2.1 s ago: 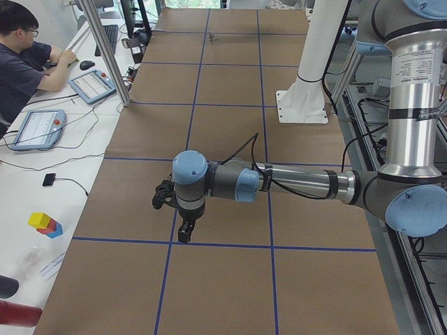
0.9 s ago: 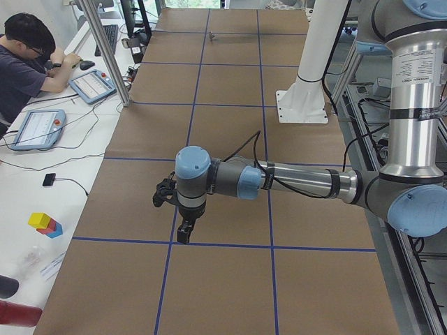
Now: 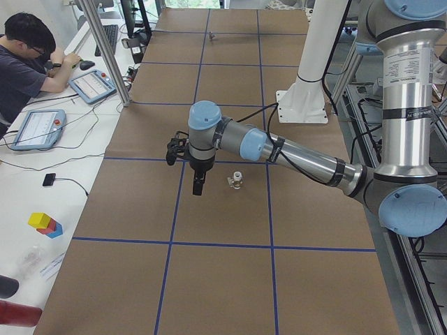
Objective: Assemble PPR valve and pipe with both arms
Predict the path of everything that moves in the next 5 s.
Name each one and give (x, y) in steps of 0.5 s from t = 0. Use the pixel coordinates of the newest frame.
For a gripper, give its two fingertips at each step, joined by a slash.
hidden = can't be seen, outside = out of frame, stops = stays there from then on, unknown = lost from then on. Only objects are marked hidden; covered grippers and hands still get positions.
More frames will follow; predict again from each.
robot's left gripper: (198, 195)/(202, 174) (219, 172)/(218, 155) (225, 172)/(223, 156) (229, 181)/(227, 165) (232, 183)/(230, 166) (235, 185)/(233, 169) (236, 187)/(235, 171) (238, 186)/(237, 172) (239, 187)/(238, 175) (239, 187)/(238, 177) (242, 180)/(241, 172)

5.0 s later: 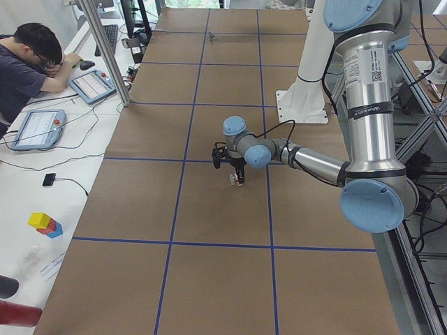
white and brass PPR valve: (238, 178) (234, 152) (230, 126) (221, 110) (210, 95) (210, 97) (211, 97) (213, 98) stops
robot's left gripper: (242, 181)/(241, 173) (240, 159)/(239, 151) (229, 113)/(229, 108) (215, 94)/(215, 90) (211, 96)/(211, 92) (212, 99)/(213, 95) (213, 101)/(214, 97) (213, 101)/(215, 97) (215, 101)/(217, 97) (215, 101)/(217, 96) (214, 101)/(218, 92)

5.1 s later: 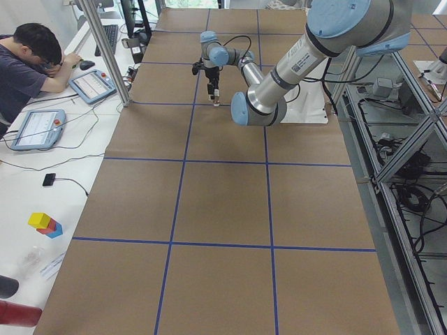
robot's left gripper: (214, 100)/(217, 91) (198, 92)/(201, 80) (187, 117)/(193, 103) (185, 131)/(192, 117) stops
robot's right gripper: (221, 9)/(221, 4) (220, 8)/(220, 3) (218, 10)/(218, 5) (213, 18)/(211, 13) (211, 26)/(208, 21) (213, 31)/(210, 26) (214, 33)/(211, 28) (215, 35)/(212, 30) (213, 36)/(209, 31) stops

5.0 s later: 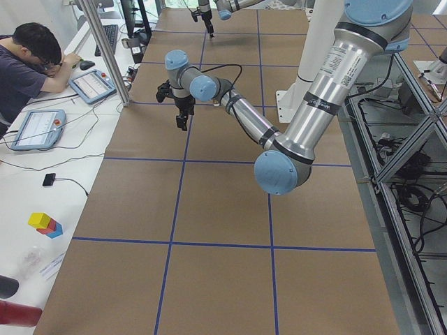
small metal pipe fitting: (212, 36) (212, 36) (212, 36) (209, 34) (200, 30) (192, 26) (186, 34) (193, 53) (202, 74) (207, 80) (210, 82)
robot's left gripper: (185, 131)/(192, 116) (185, 131)/(192, 117) (185, 131)/(192, 117) (185, 131)/(192, 116) (185, 130)/(192, 116) (185, 131)/(192, 116) (180, 143)/(189, 129) (177, 157)/(187, 143) (177, 160)/(187, 145) stops
robot's right gripper: (213, 37)/(210, 33) (212, 38)/(210, 35) (213, 38)/(211, 35) (213, 38)/(211, 35) (209, 35)/(208, 33) (194, 26)/(193, 24) (185, 34)/(185, 32) (190, 53)/(192, 51) (200, 73)/(202, 71) (207, 80)/(209, 77) (209, 82)/(211, 79)

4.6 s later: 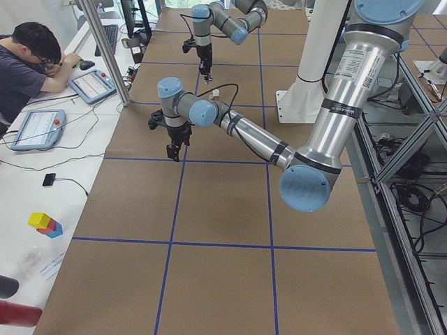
small metal pipe fitting: (208, 80) (210, 82) (212, 85) (214, 87) stops
robot's right gripper: (207, 80)/(209, 77) (210, 83)/(211, 80) (212, 86)/(214, 84) (214, 87)/(215, 84) (215, 88)/(216, 85) (216, 88)/(217, 85) stops

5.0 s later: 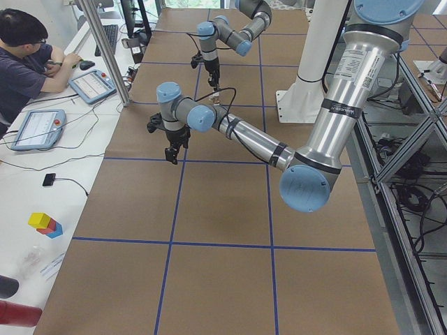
robot's left gripper: (176, 164)/(186, 149) (176, 164)/(186, 149) (176, 164)/(186, 149) (176, 164)/(186, 149) (176, 165)/(186, 150) (176, 165)/(186, 150) (170, 168)/(181, 153) (162, 200)/(175, 182) (177, 228)/(188, 207) (187, 240)/(196, 216) (185, 239)/(193, 215)
robot's right gripper: (217, 91)/(218, 88) (217, 91)/(218, 88) (216, 91)/(218, 88) (216, 92)/(218, 87) (215, 91)/(218, 86) (209, 76)/(213, 69) (199, 50)/(202, 43) (201, 21)/(201, 13) (211, 13)/(210, 6) (217, 12)/(217, 6) (220, 7)/(220, 1)

